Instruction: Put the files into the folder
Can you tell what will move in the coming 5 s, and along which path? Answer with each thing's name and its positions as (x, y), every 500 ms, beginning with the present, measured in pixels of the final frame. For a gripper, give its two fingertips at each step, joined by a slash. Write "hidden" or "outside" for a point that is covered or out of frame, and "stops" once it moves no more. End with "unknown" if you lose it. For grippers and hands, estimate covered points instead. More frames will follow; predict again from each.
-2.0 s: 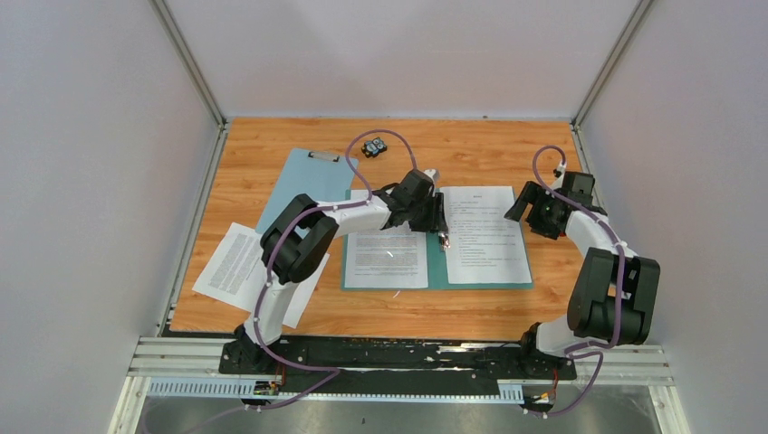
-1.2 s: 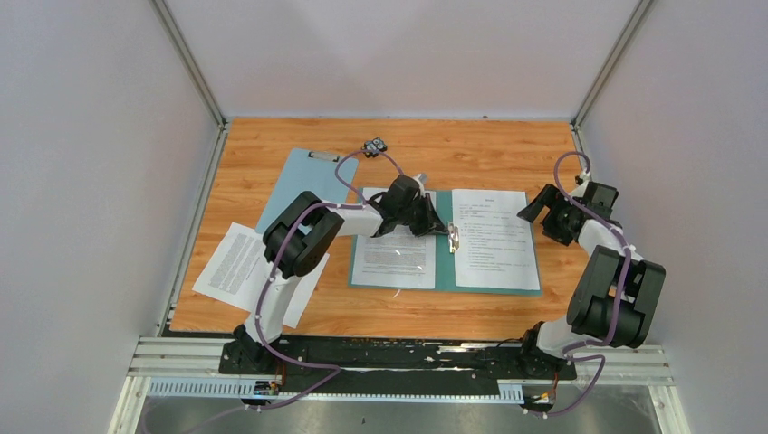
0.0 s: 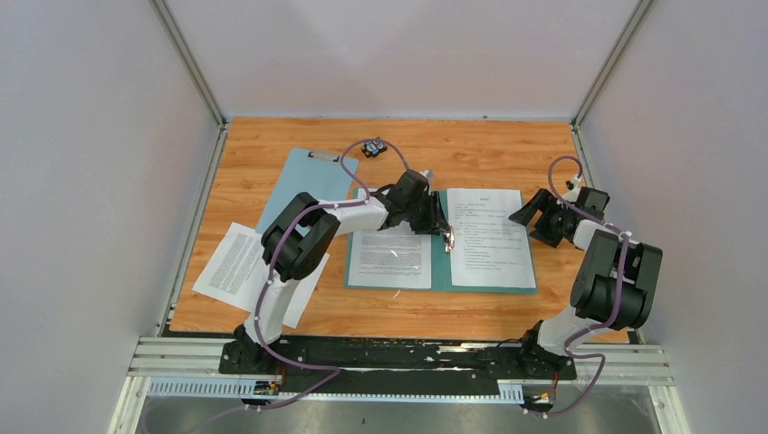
robot's right gripper: (510, 217)/(529, 231) (503, 214)/(521, 227) (489, 216)/(500, 229) (495, 207)/(512, 220) (512, 216)/(534, 233) (513, 224)/(534, 243) (511, 220)/(531, 237) (507, 217)/(524, 233) (503, 221)/(518, 239) (513, 227)/(534, 245) (513, 225)/(534, 243)

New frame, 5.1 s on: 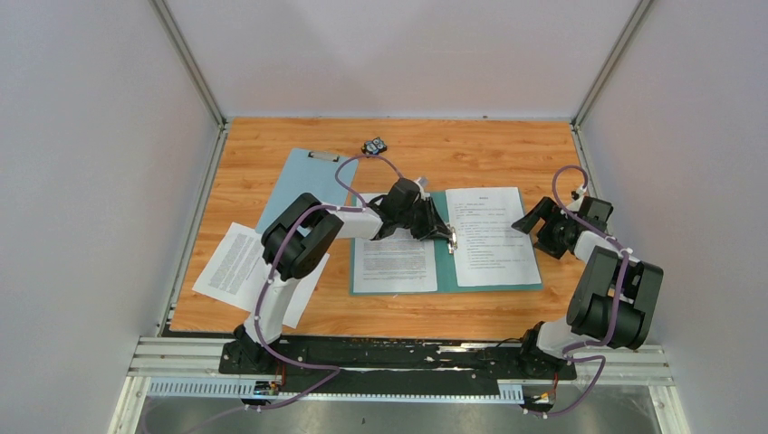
teal folder: (445, 241) (446, 240) (449, 239) (446, 239) (441, 239) (437, 239) (432, 236) (425, 234) (428, 236) (434, 239) (434, 239)
white sheet with full-page text: (492, 236) (493, 235) (496, 235) (490, 234) (488, 235) (485, 235) (479, 229) (471, 225) (473, 228) (482, 234) (482, 234)
robot's left gripper: (449, 237)/(453, 235) (449, 235)/(451, 233) (454, 232)/(454, 232) (453, 235)/(453, 235) (443, 233)/(443, 233) (430, 232)/(430, 232) stops
robot's right gripper: (513, 225)/(534, 242) (513, 223)/(534, 240) (510, 222)/(529, 238) (506, 227)/(525, 244) (514, 233)/(538, 251) (502, 230)/(527, 245) (495, 218)/(514, 233) (478, 219)/(489, 233) (457, 212)/(465, 219) (474, 218)/(494, 237) (468, 273)/(483, 302)

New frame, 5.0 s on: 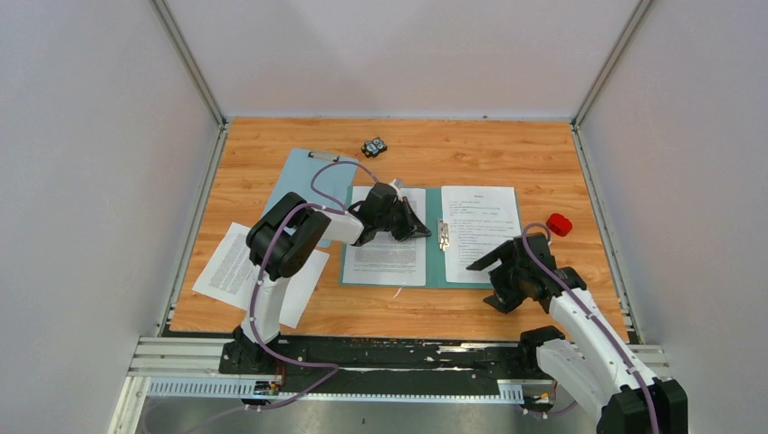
teal folder: (434, 239) (434, 236) (439, 234) (433, 224) (421, 224) (414, 224) (403, 232) (389, 243) (391, 244) (413, 239) (457, 233)
white sheet with full-page text: (482, 234) (481, 230) (477, 212) (465, 194) (447, 193) (431, 196) hidden hidden hidden hidden hidden
robot's left gripper: (430, 233)/(430, 233) (429, 232)/(429, 232) (430, 232)/(430, 232) (431, 232)/(431, 232) (431, 233)/(431, 233) (430, 234)/(430, 234) (407, 222)/(411, 221) (324, 194)/(343, 186) (331, 247)/(350, 241) (368, 235)/(383, 231) (410, 219)/(424, 215)
robot's right gripper: (468, 268)/(484, 298) (466, 257)/(474, 284) (479, 244)/(485, 265) (467, 244)/(479, 248) (446, 255)/(464, 248) (437, 258)/(451, 245) (424, 260)/(433, 244) (404, 257)/(414, 245) (406, 239)/(429, 237) (423, 223)/(451, 221) (436, 212)/(466, 211)

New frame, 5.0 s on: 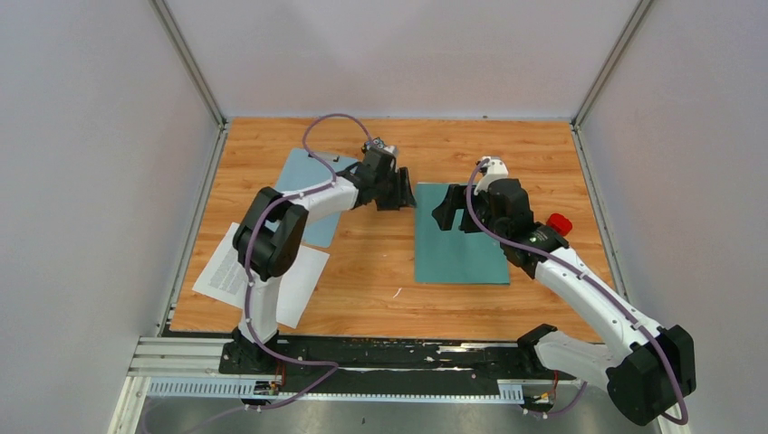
white sheet with half-page text: (262, 275) (262, 275) (262, 275) (262, 275) (262, 275) (262, 275) (265, 275) (305, 278) (353, 277) stops
robot's left gripper: (398, 206)/(413, 203) (321, 136)/(337, 141) (316, 146)/(331, 155) (316, 149)/(330, 155) (287, 165)/(292, 165) (273, 180)/(277, 179) (265, 178)/(278, 174) (268, 197)/(285, 189) (303, 242)/(317, 238) (315, 245)/(328, 241) (316, 244)/(329, 240)
robot's right gripper: (434, 212)/(463, 211) (423, 216)/(450, 212) (416, 224)/(441, 220) (410, 226)/(433, 226) (360, 233)/(382, 233) (309, 262)/(322, 256) (300, 273)/(311, 265) (347, 285)/(355, 278) (399, 272)/(413, 265) (402, 276)/(423, 276) (385, 298)/(408, 301)

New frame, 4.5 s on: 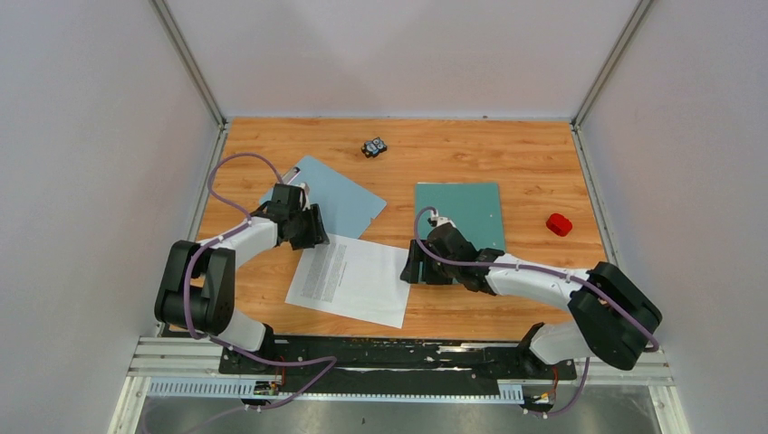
white sheet with half-page text: (353, 277) (353, 277) (349, 276) (343, 274) (339, 277) (338, 287) (361, 264) (376, 246) (379, 243) (382, 245) (387, 240)
robot's left gripper: (315, 245)/(329, 241) (316, 244)/(329, 240) (316, 244)/(330, 241) (320, 241)/(333, 238) (322, 241)/(335, 238) (322, 242)/(335, 238) (315, 221)/(332, 219) (289, 175)/(308, 179) (279, 169)/(299, 174) (281, 175)/(300, 180) (283, 183)/(295, 185)
robot's right gripper: (402, 277)/(423, 277) (384, 298)/(407, 301) (384, 305)/(408, 312) (376, 291)/(397, 299) (365, 280)/(384, 280) (369, 283)/(385, 281) (397, 252)/(398, 252) (411, 220)/(412, 220) (412, 222)/(413, 222) (415, 226)/(416, 226) (418, 222)/(419, 223)

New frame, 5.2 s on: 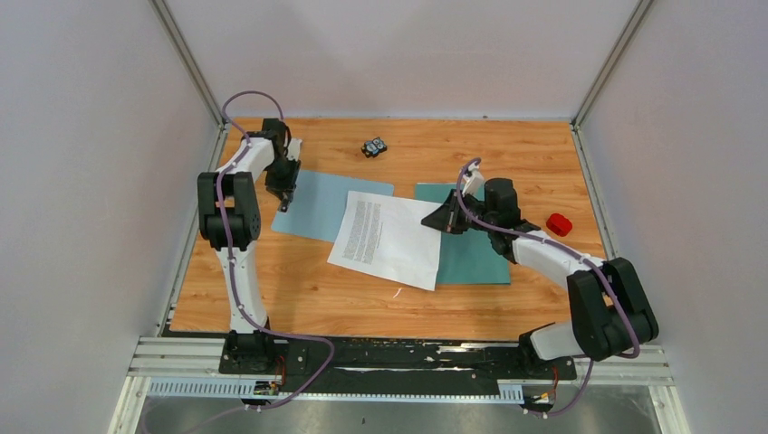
light blue clipboard: (332, 209) (332, 224) (335, 228) (339, 228) stops
white sheet with half-page text: (389, 239) (383, 227) (367, 227) (354, 226) (351, 223) (350, 222) stops
robot's left gripper: (284, 199)/(292, 200) (284, 219)/(291, 220) (288, 221)/(295, 221) stops
robot's right gripper: (423, 220)/(423, 220) (415, 201)/(415, 201) (397, 208)/(398, 208) (391, 203)/(391, 203) (388, 201)/(392, 201) (394, 197)/(407, 198) (352, 199)/(366, 188) (325, 227)/(334, 210) (321, 230)/(330, 213) (318, 230)/(326, 214) (313, 229)/(323, 215)

